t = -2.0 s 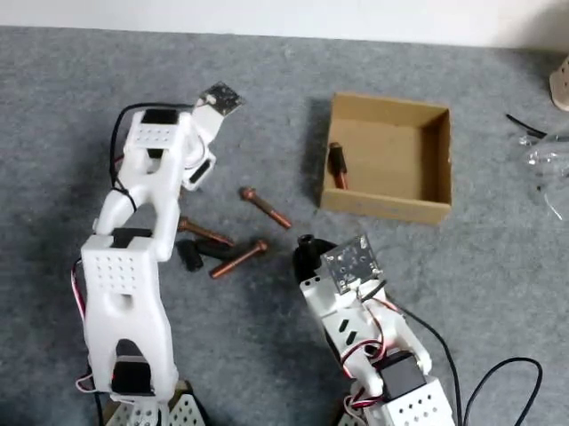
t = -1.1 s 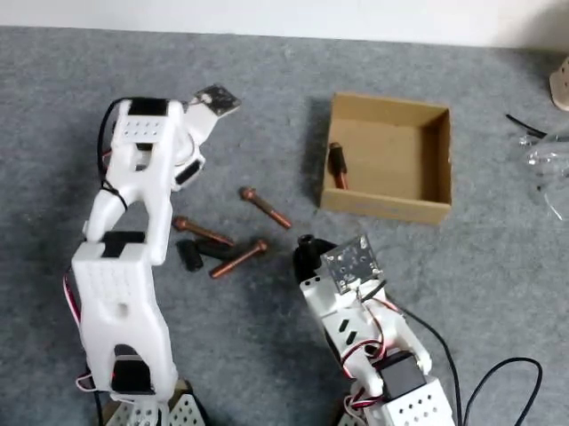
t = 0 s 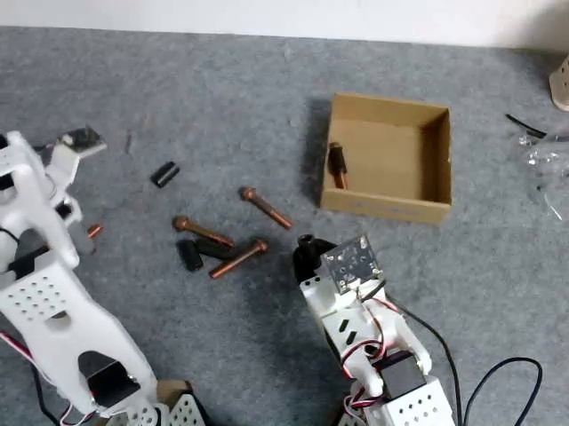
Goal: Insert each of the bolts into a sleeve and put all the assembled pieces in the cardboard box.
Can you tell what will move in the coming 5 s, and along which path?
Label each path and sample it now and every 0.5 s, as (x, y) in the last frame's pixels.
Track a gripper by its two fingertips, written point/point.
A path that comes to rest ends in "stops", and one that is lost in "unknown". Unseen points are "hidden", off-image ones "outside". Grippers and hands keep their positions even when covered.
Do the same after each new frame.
copper bolt: (76, 245) (76, 245) (76, 245) (70, 236) (64, 227) (63, 225) (62, 225) (63, 229) (64, 233) (2, 160) (33, 179)
left gripper: (60, 233)/(91, 253) (36, 247)/(71, 233) (48, 239)/(85, 210) (61, 250)/(81, 220) (73, 261)/(77, 230) (69, 258)/(68, 228) (60, 252)/(57, 224) (57, 246)/(56, 225) (56, 240)/(57, 228) outside (29, 178)/(42, 167)

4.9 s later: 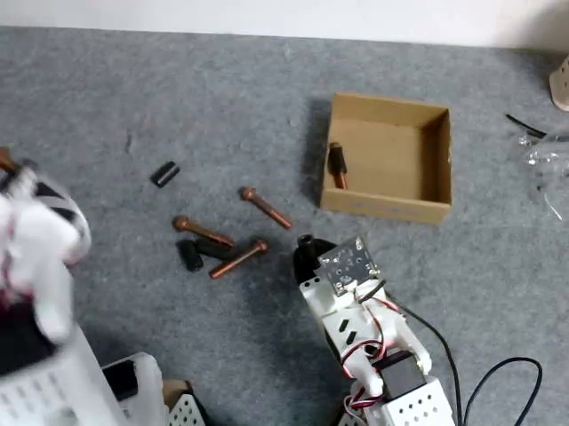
copper bolt: (18, 172) (96, 204) (181, 196) (207, 214) (233, 231) (254, 247) (261, 258) (275, 262) (296, 250) (318, 238) (337, 238)
black sleeve: (308, 248) (290, 248) (284, 254) (278, 258) (273, 263) (268, 267) (268, 268) (273, 263) (295, 250) (317, 238) (335, 237)
left gripper: (15, 173)/(28, 162) (85, 198)/(99, 187) (170, 191)/(182, 181) (197, 207)/(210, 199) (224, 223)/(237, 217) (246, 238)/(259, 233) (244, 247)/(267, 241) (220, 248)/(274, 238) (178, 241)/(208, 235) (135, 234)/(142, 232) (128, 244)/(136, 243)
right gripper: (298, 249)/(316, 240) (279, 249)/(296, 238) (272, 254)/(289, 242) (267, 258)/(284, 245) (262, 261)/(278, 249) (258, 265)/(274, 252) (258, 267)/(275, 254) (262, 264)/(280, 251) (284, 250)/(303, 238) (305, 235)/(325, 225) (323, 234)/(344, 227)

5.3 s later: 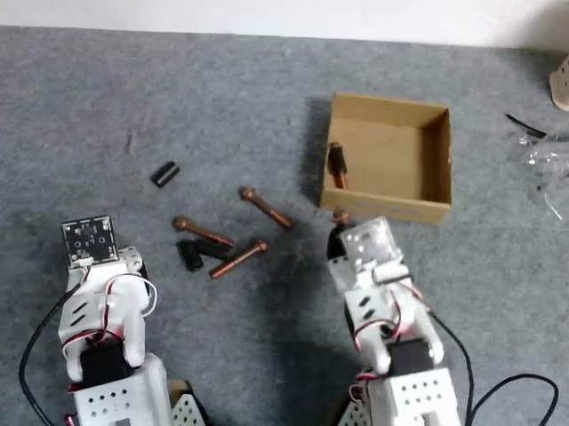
copper bolt: (348, 238) (356, 217) (364, 195) (372, 174) (363, 174) (355, 175) stops
black sleeve: (345, 236) (354, 215) (363, 195) (372, 174) (363, 173) (355, 172) stops
black sleeve: (189, 255) (189, 255) (189, 255) (189, 255) (189, 255) (189, 255) hidden hidden hidden (178, 261) (177, 261)
left gripper: (124, 250)/(132, 249) (124, 250)/(132, 249) (124, 250)/(132, 249) (124, 250)/(132, 249) (122, 250)/(130, 249) (119, 250)/(127, 249) (117, 250)/(125, 249) stops
right gripper: (334, 233)/(355, 227) (344, 211)/(367, 206) (354, 189)/(379, 186) (365, 167)/(391, 165) (300, 201)/(322, 194) (235, 235)/(253, 222) (207, 251)/(224, 235) (204, 256)/(222, 238) (201, 261)/(220, 241) (195, 262)/(215, 239) (192, 261)/(212, 238)

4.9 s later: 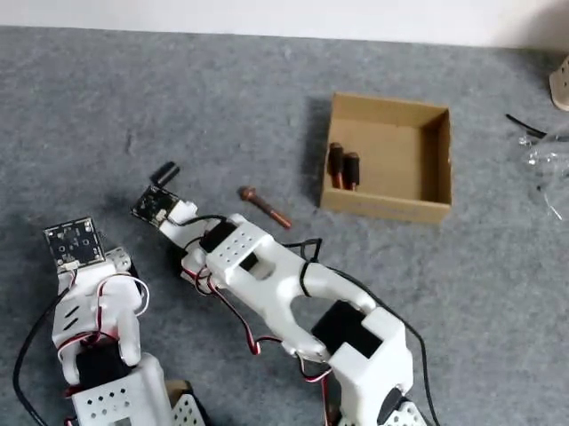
black sleeve: hidden hidden hidden hidden hidden hidden hidden hidden hidden (287, 223) (323, 238)
black sleeve: (178, 261) (172, 263) (171, 264) (170, 264) (169, 265) stops
right gripper: (193, 261)/(213, 238) (188, 261)/(209, 238) (187, 260)/(207, 237) (186, 260)/(205, 237) (185, 259)/(204, 238) (185, 259)/(202, 240) (186, 259)/(199, 244) (192, 252)/(205, 237) (210, 235)/(225, 221) (263, 231)/(281, 219) (313, 245)/(333, 236)

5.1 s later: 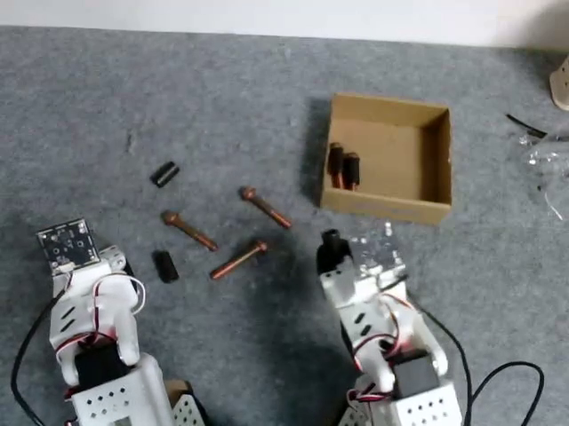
copper bolt: (189, 231) (189, 231) (189, 231) (189, 231) (189, 231) (189, 231) (189, 231) (185, 232) (182, 236) (179, 239) (172, 222)
black sleeve: (333, 242) (343, 237) (343, 235) (343, 235) (343, 235) (343, 235) (343, 235) (341, 236) (334, 237) (328, 239) (303, 247)
left gripper: (106, 247)/(114, 246) (116, 214)/(124, 209) (149, 237)/(159, 233) (172, 231)/(192, 214) (172, 233)/(192, 213) (174, 234)/(192, 214) (177, 233)/(191, 218) (177, 233)/(184, 224) (173, 235)/(182, 227) (170, 236)/(180, 230) (164, 219)/(175, 211)
right gripper: (322, 248)/(342, 240) (333, 241)/(354, 234) (333, 238)/(354, 232) (333, 238)/(354, 232) (333, 238)/(354, 232) (333, 238)/(354, 232) (333, 238)/(354, 232) (330, 239)/(351, 232) (324, 240)/(345, 233) (317, 242)/(338, 234) (294, 252)/(312, 242)

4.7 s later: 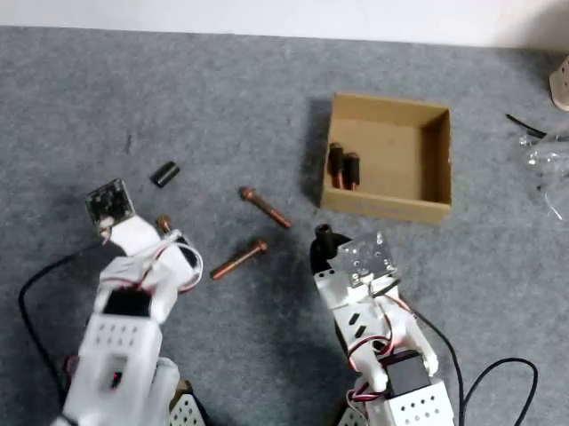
copper bolt: (178, 241) (169, 212) (171, 196) (211, 195) (240, 215) (250, 207) (253, 205) (246, 198) (247, 201) (248, 208) (245, 206)
black sleeve: (325, 240) (289, 252) (262, 262) (260, 254) (265, 248) (266, 248) (269, 248) (262, 251) (262, 253) (264, 254) (269, 249)
left gripper: (169, 237)/(179, 231) (161, 209)/(172, 201) (162, 193)/(174, 186) (202, 189)/(218, 182) (231, 206)/(248, 202) (242, 198)/(257, 196) (244, 197)/(260, 195) (237, 186)/(252, 185) (238, 190)/(253, 189) (239, 198)/(254, 197) (236, 199)/(251, 195)
right gripper: (315, 243)/(335, 234) (281, 258)/(297, 248) (253, 269)/(269, 256) (249, 260)/(267, 245) (254, 254)/(272, 238) (256, 253)/(274, 236) (257, 253)/(275, 236) (252, 257)/(269, 240) (252, 259)/(269, 241) (254, 260)/(271, 241) (258, 254)/(276, 238)

